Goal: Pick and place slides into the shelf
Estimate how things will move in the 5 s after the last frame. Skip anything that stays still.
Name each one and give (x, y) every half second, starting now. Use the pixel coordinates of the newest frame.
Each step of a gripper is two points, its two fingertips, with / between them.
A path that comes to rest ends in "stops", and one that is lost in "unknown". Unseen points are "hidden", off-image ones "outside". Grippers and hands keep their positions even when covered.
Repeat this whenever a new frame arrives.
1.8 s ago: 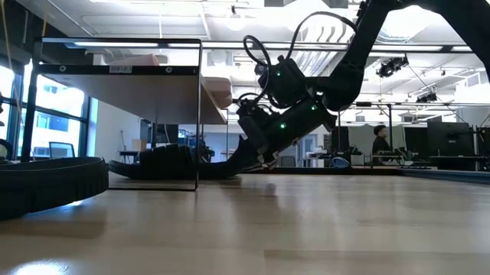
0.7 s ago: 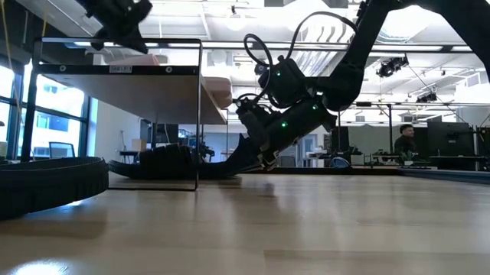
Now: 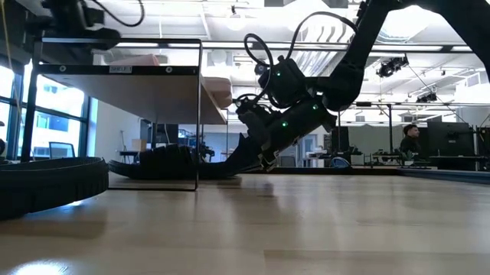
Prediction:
black slide sandal: (175, 165) (175, 165) (175, 165) (175, 165) (175, 165) (175, 165) (175, 165) (175, 165) (169, 165) (163, 165) (162, 165)
robot's left gripper: (86, 70)/(86, 70) (61, 76)/(61, 76) (49, 103)/(49, 103) (50, 126)/(50, 126) (37, 140)/(37, 140) (43, 158)/(43, 158) (47, 160)/(47, 160) (44, 162)/(44, 162) (44, 163)/(44, 163) (51, 165)/(51, 165) (60, 160)/(60, 160)
robot's right gripper: (218, 173)/(218, 173) (217, 172)/(217, 172) (217, 172)/(217, 172) (212, 164)/(212, 164) (213, 166)/(213, 166) (208, 160)/(208, 160) (227, 173)/(227, 173) (234, 171)/(234, 171) (231, 180)/(231, 180) (221, 178)/(221, 178) (221, 180)/(221, 180)

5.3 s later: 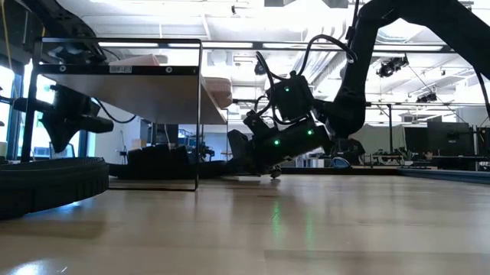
robot's left gripper: (58, 152)/(58, 152) (75, 127)/(75, 127) (103, 87)/(103, 87) (95, 11)/(95, 11) outside outside (184, 9)/(184, 9) outside outside outside outside
robot's right gripper: (221, 180)/(221, 180) (221, 180)/(221, 180) (223, 179)/(223, 179) (223, 178)/(223, 178) (225, 167)/(225, 167) (222, 165)/(222, 165) (226, 169)/(226, 169) (225, 171)/(225, 171) (227, 175)/(227, 175) stops

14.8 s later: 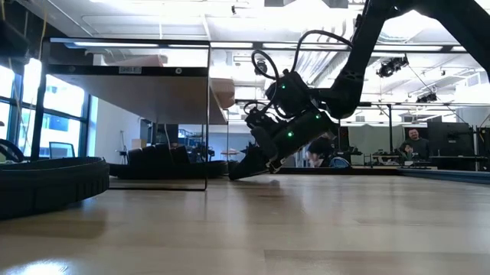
robot's right gripper: (231, 182)/(231, 182) (232, 183)/(232, 183) (231, 182)/(231, 182) (231, 182)/(231, 182) (231, 182)/(231, 182) (231, 182)/(231, 182) (231, 182)/(231, 182) (230, 181)/(230, 181) (230, 181)/(230, 181) (232, 180)/(232, 180) (242, 98)/(242, 98)

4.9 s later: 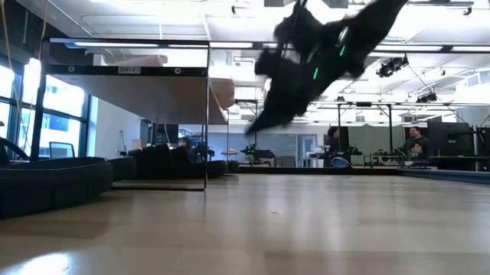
black slide sandal: (51, 186) (51, 186) (51, 186) (51, 186) (51, 186) (51, 186) (51, 186) (53, 187) (59, 180) (65, 172) (70, 165)
robot's right gripper: (246, 139)/(246, 139) outside/(228, 4) outside/(121, 29) (63, 7)/(58, 42) outside outside outside outside outside outside outside

